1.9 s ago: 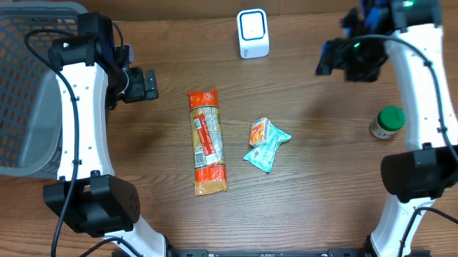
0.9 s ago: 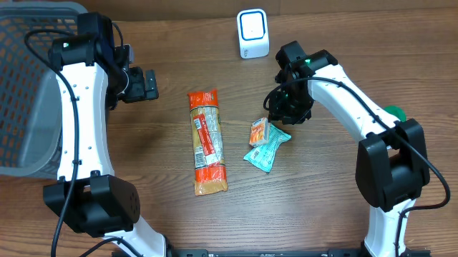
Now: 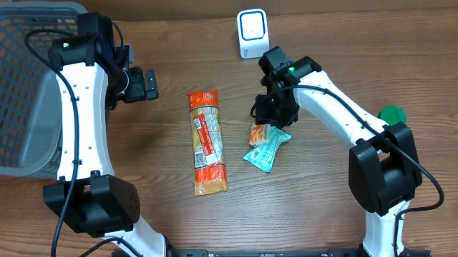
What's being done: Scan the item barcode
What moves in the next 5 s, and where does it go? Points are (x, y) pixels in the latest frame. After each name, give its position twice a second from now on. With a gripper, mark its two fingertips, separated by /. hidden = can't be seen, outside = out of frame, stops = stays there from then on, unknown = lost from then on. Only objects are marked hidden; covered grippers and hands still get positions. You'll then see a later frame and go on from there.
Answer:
small orange tissue pack: (260, 132) (260, 132) (260, 132) (261, 134) (270, 118) (297, 98) (311, 85) (311, 85) (286, 90) (248, 99) (259, 80)
robot's right gripper: (258, 124)/(271, 124) (258, 124)/(271, 125) (258, 130)/(271, 131) (262, 132)/(267, 132) (274, 121)/(274, 121) (305, 100)/(305, 100) (322, 84)/(322, 84) (321, 83)/(321, 83) (297, 95)/(297, 95) (252, 95)/(252, 95) (266, 90)/(266, 90)

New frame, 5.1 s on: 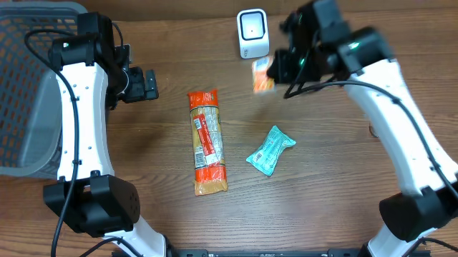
small orange tissue pack: (263, 75) (278, 19) (265, 20) hidden hidden hidden hidden hidden hidden (253, 65) (246, 73)
robot's right gripper: (271, 74)/(271, 74) (287, 19)/(287, 19) (270, 17)/(270, 17) (258, 24)/(258, 24) (256, 22)/(256, 22) (256, 23)/(256, 23) (255, 25)/(255, 25) (256, 25)/(256, 25) (262, 36)/(262, 36) (257, 72)/(257, 72) (254, 71)/(254, 71)

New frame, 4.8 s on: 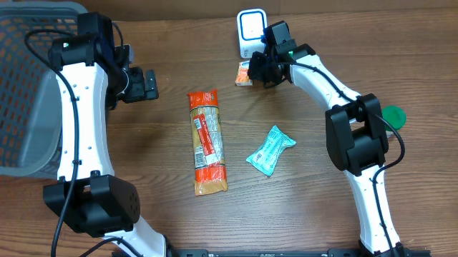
small orange tissue pack: (245, 74) (248, 71) (250, 66) (250, 64) (253, 67) (278, 73) (335, 109) (358, 127) (361, 131) stops
robot's right gripper: (251, 72)/(251, 72) (256, 71)/(256, 71) (258, 65)/(258, 65) (258, 61)/(258, 61) (258, 61)/(258, 61) (280, 69)/(280, 69) (349, 99)/(349, 99) (363, 119)/(372, 119) (343, 110)/(364, 111) (312, 125)/(327, 129) (289, 148)/(302, 154)

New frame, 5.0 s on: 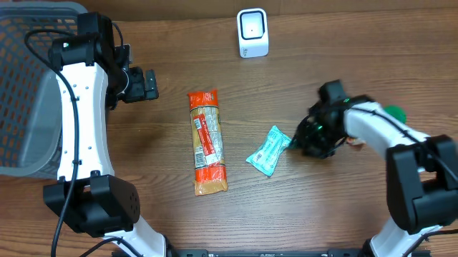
teal packet: (270, 151) (269, 151) (269, 151) (269, 151) (269, 151) (269, 151) (269, 151) (269, 151) (267, 150) (270, 147) (275, 141)
robot's right gripper: (289, 148)/(302, 154) (286, 143)/(300, 149) (271, 134)/(300, 142) (277, 136)/(293, 140) (274, 139)/(289, 142) (275, 141)/(290, 145) (270, 146)/(285, 151) (264, 147)/(279, 152) (265, 148)/(277, 152) (270, 150)/(271, 150) (279, 145)/(279, 145)

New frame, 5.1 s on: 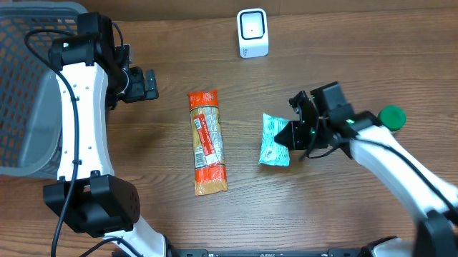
teal packet: (276, 140) (282, 94) (289, 48) (273, 2) (258, 3) (260, 8) (256, 14) (254, 19) (268, 4) (276, 21) (294, 75)
robot's right gripper: (278, 140)/(279, 140) (292, 123)/(292, 123) (296, 50)/(297, 50) (276, 7)/(277, 7) outside (257, 6)/(258, 6) (257, 15)/(258, 15) (257, 23)/(258, 23) outside (274, 6)/(274, 6) (296, 83)/(296, 83)

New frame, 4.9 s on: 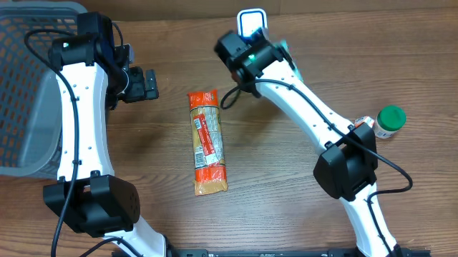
small orange tissue pack: (361, 131) (361, 131) (362, 131) (362, 131) (362, 131) (371, 130) (388, 129) stops
teal packet: (288, 64) (321, 119) (335, 143) (335, 144) (335, 144) (346, 144) (366, 143) hidden (372, 141) stops
jar with green lid: (387, 122) (387, 122) (387, 122) (387, 122) (387, 122) (387, 122) hidden (408, 121) stops
robot's right gripper: (288, 66)/(289, 66) (327, 119)/(327, 119) (327, 139)/(358, 128) (319, 134)/(345, 129) (314, 130)/(316, 130) (324, 134)/(324, 134) (354, 140)/(354, 140) (315, 137)/(318, 137) (225, 150)/(235, 146) (207, 155)/(217, 150) (207, 154)/(216, 150)

